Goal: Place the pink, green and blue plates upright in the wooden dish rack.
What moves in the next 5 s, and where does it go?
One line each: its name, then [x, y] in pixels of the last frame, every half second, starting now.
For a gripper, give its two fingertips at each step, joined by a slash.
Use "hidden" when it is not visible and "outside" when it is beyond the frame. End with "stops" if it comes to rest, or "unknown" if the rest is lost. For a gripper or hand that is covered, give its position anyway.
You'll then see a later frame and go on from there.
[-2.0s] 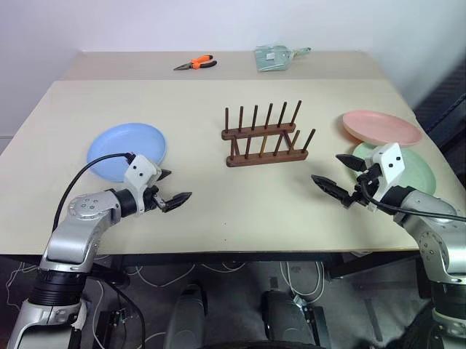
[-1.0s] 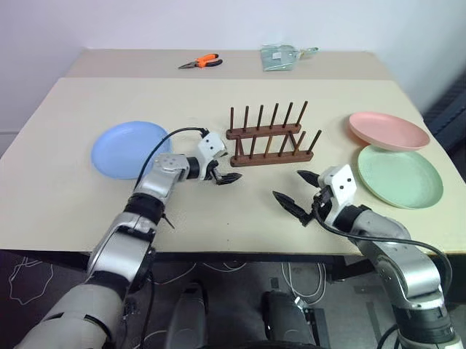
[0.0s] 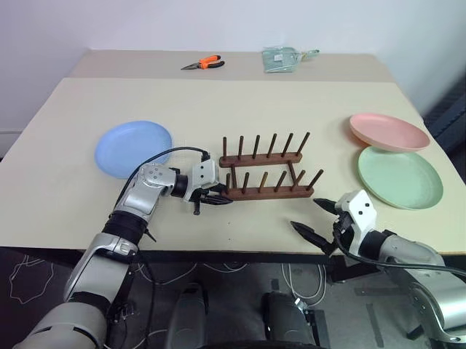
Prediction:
wooden dish rack: [266, 172] [263, 172] [263, 168] [261, 145] stops
pink plate: [383, 129] [383, 129] [383, 129] [383, 129] [383, 129] [387, 124] [389, 91] [364, 59] [322, 78] [307, 110] [303, 117]
left gripper: [227, 188]/[234, 201] [219, 187]/[223, 204] [227, 205]/[229, 207] [232, 173]/[234, 175] [236, 184]/[237, 187] [248, 192]/[249, 194] [245, 192]/[246, 194] [239, 190]/[241, 192] stops
right gripper: [290, 221]/[312, 199] [297, 218]/[311, 207] [289, 202]/[291, 199] [298, 173]/[304, 166] [333, 167]/[353, 145] [382, 151]/[391, 137] [375, 130]/[381, 126] [347, 101]/[356, 97] [323, 102]/[330, 99] [310, 112]/[324, 106] [337, 124]/[347, 116]

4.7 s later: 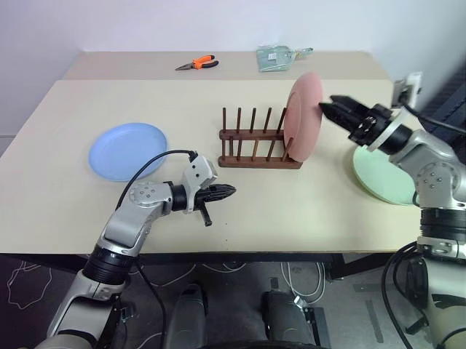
green plate: [394, 173] [400, 172] [405, 170] [376, 98] [306, 49] [268, 98] [267, 116] stops
blue plate: [127, 152] [127, 152] [127, 152] [127, 152] [127, 152] [127, 152] [127, 152] [127, 152] [133, 150] [141, 148] [172, 99]
left gripper: [234, 188]/[236, 190] [237, 190]/[239, 192] [240, 192]/[241, 194] [239, 191]/[240, 194] [226, 184]/[228, 186] [210, 174]/[211, 177] [209, 174]/[214, 180] [107, 152]/[114, 147] [93, 153]/[97, 146] [106, 161]/[108, 156] [128, 95]/[130, 91]
right gripper: [318, 104]/[330, 96] [350, 138]/[358, 130] [381, 171]/[387, 164] [365, 93]/[371, 91] [310, 29]/[315, 29] [262, 74]/[267, 73] [260, 73]/[275, 68] [232, 117]/[256, 78] [219, 142]/[239, 97] [211, 157]/[226, 115] [199, 149]/[205, 106]

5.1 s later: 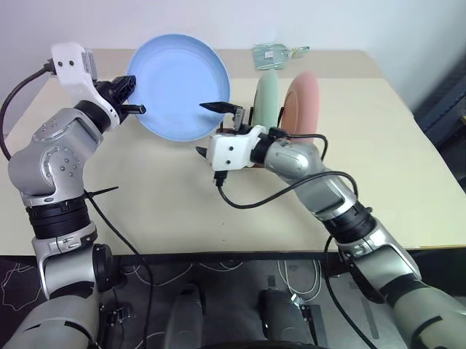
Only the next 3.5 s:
blue plate: [178, 87] [184, 87] [189, 66] [217, 57] [226, 86] [230, 113] stops
left gripper: [133, 80]/[135, 76] [138, 76]/[140, 72] [35, 20]/[55, 6] [141, 135]/[162, 143] [171, 159]/[189, 171] [173, 159]/[190, 170] [182, 161]/[199, 173] [169, 159]/[186, 171]
right gripper: [195, 148]/[199, 104] [192, 142]/[190, 136] [191, 129]/[189, 121] [207, 71]/[216, 69] [219, 79]/[224, 79] [213, 77]/[234, 81] [240, 57]/[268, 47] [344, 161]/[367, 146]

